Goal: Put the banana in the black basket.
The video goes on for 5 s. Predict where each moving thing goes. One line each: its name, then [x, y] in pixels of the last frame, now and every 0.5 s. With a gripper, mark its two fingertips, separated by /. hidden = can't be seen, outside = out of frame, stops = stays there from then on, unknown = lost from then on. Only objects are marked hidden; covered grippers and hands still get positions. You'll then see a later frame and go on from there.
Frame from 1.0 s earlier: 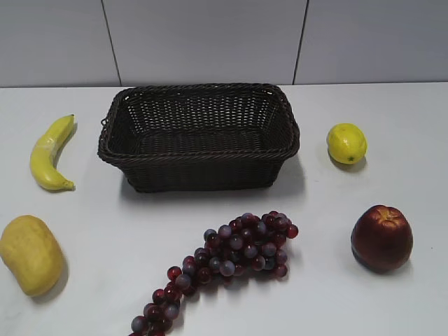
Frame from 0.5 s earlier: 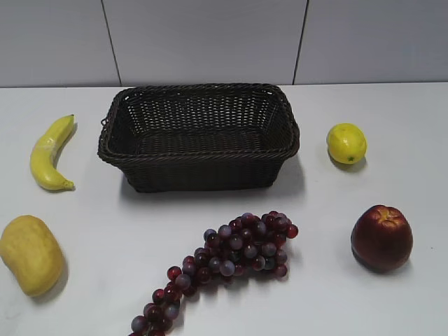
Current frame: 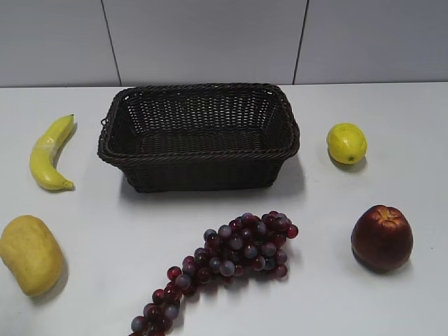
yellow banana: [48, 153] [48, 153] [48, 153] [48, 153] [50, 123] [55, 70] [128, 42] [170, 88] [160, 115] [155, 118] [155, 118]
robot's left gripper: outside outside [1, 135]/[44, 137] [21, 141]/[60, 140] [34, 153]/[58, 152] [20, 110]/[46, 109] [125, 13]/[150, 15] [164, 86]/[187, 89] [123, 58]/[160, 64] outside/[6, 105] outside

